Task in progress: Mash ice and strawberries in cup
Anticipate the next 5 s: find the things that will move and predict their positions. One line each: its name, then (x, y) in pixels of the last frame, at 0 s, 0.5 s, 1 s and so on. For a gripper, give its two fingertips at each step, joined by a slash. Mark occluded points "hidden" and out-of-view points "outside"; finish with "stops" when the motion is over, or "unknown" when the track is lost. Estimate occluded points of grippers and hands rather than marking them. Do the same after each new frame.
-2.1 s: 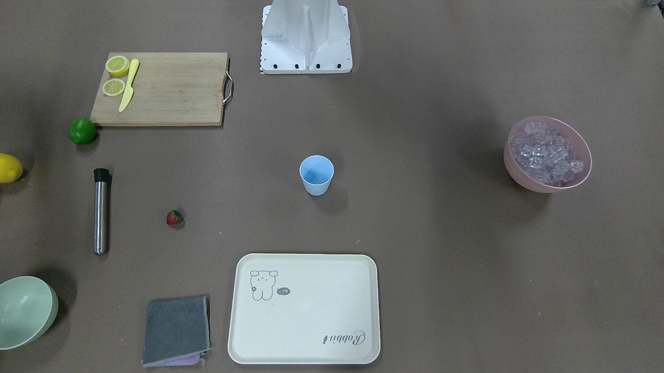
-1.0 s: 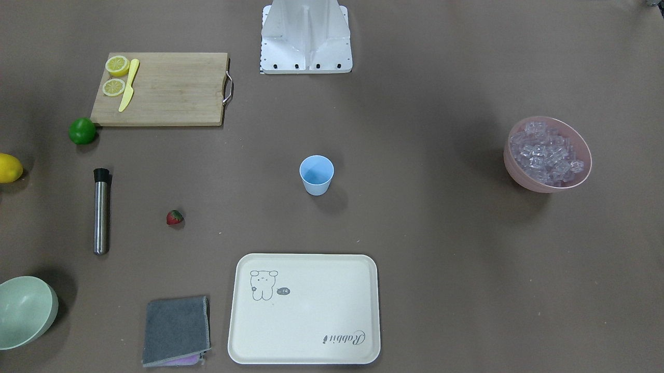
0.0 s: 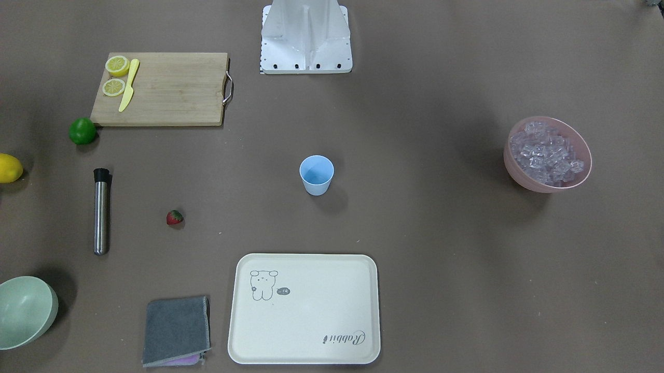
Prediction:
robot's left gripper: outside outside outside outside/(624, 179) (615, 185)/(573, 169) (578, 177)/(543, 157) (563, 167)/(534, 146) (553, 161)/(527, 141) (546, 162)/(521, 141) stops

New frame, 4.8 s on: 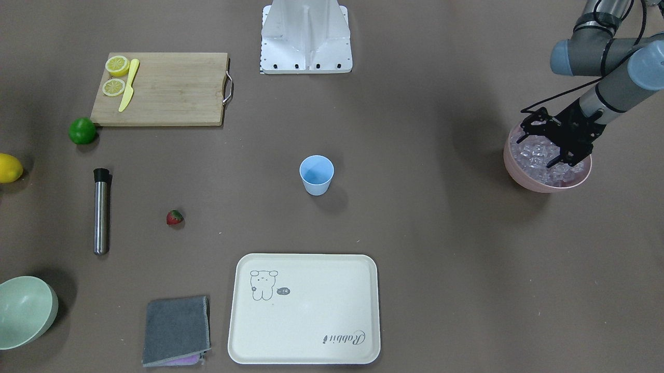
clear ice cube: (531, 148) (531, 149) (531, 149) (535, 155) (539, 162) (520, 164) (486, 164) (422, 162) (366, 163) (334, 165) (323, 167)
clear ice cube: (538, 154) (538, 155) (538, 156) (541, 162) (545, 170) (527, 172) (492, 174) (428, 172) (372, 173) (340, 174) (328, 175)
robot's left gripper: (547, 166)/(520, 143) (542, 164)/(523, 148) (539, 158)/(525, 147) (552, 161)/(537, 149) (552, 172)/(536, 158) (532, 175)/(515, 161) (490, 173)/(473, 158) (434, 171)/(417, 156) (370, 176)/(353, 162) (344, 174)/(327, 162) (334, 177)/(318, 164)

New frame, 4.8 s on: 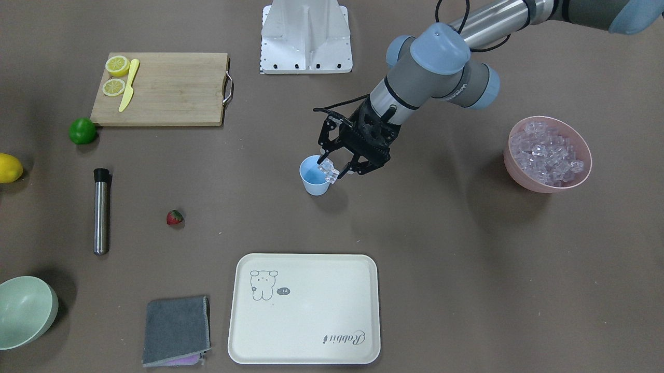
clear ice cube: (326, 167) (318, 167) (315, 165) (313, 165) (313, 176) stops
clear ice cube: (332, 175) (323, 174) (319, 172) (318, 171) (319, 179) stops
robot's left gripper: (337, 177)/(320, 164) (328, 176)/(312, 164) (323, 173)/(308, 161) (322, 171)/(307, 159) (329, 175)/(304, 154) (355, 178)/(323, 152) (424, 195)/(390, 167) (495, 200)/(461, 171) (562, 191)/(531, 163) (593, 179)/(564, 154) (594, 170)/(569, 143)

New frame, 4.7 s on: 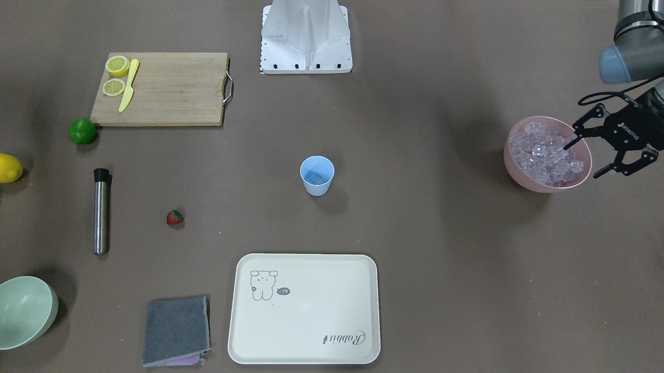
clear ice cube: (555, 153) (555, 153) (555, 153) (555, 153) (555, 153) (555, 153) (555, 154) (549, 158) (528, 167) (497, 173) (437, 169)
robot's left gripper: (595, 176)/(567, 150) (593, 166)/(570, 140) (575, 159)/(556, 133) (564, 159)/(549, 137) (565, 161)/(550, 139) (566, 161)/(551, 140) (561, 157)/(554, 148) (557, 164)/(551, 155) (542, 180)/(535, 170) (504, 178)/(496, 167) (432, 162)/(424, 151)

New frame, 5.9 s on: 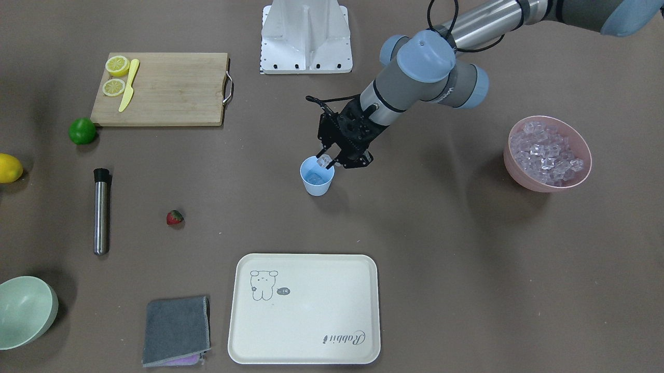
clear ice cube: (325, 162) (321, 163) (317, 164) (320, 169) (322, 174) stops
robot's left gripper: (328, 168)/(320, 159) (320, 169)/(312, 160) (321, 173)/(312, 162) (333, 180)/(307, 150) (385, 193)/(355, 163) (486, 191)/(451, 160) (578, 192)/(540, 162) (663, 195)/(618, 167) outside outside outside
robot's right gripper: outside outside outside outside outside outside outside (65, 184)/(11, 199) (136, 181)/(87, 195) (167, 174)/(122, 188) (175, 179)/(131, 190)

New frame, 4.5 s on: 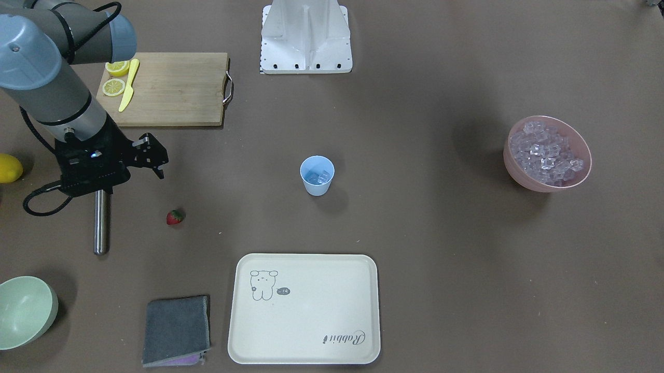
robot's right gripper: (168, 174)/(123, 188) (175, 180)/(131, 190) (178, 196)/(136, 204) (182, 219)/(141, 225) (189, 218)/(149, 224) (188, 217)/(154, 221) (187, 218)/(159, 221) (184, 218)/(164, 220) (181, 220)/(166, 222) (184, 217)/(168, 220) (221, 205)/(205, 211)

